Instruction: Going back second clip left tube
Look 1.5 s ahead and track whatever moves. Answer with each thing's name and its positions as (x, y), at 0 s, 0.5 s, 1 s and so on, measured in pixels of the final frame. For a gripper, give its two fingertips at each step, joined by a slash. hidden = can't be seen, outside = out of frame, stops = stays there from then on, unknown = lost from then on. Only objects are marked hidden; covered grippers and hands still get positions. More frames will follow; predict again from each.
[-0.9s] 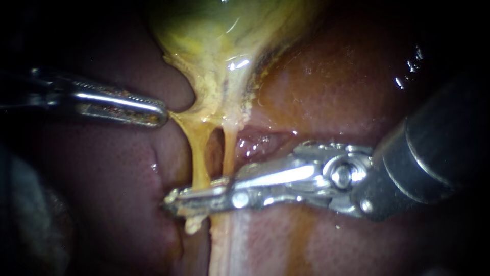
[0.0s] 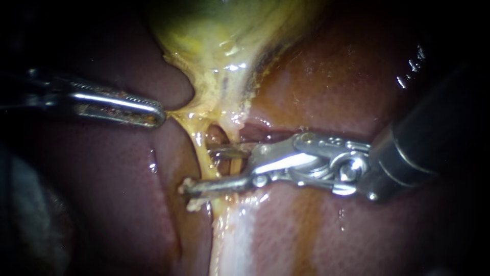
left gripper: (165, 113)/(164, 119) (163, 112)/(161, 118) (164, 114)/(163, 120) (181, 127)/(179, 133)
right gripper: (206, 150)/(185, 192) (254, 143)/(247, 192) (298, 134)/(298, 188) (317, 133)/(319, 186)

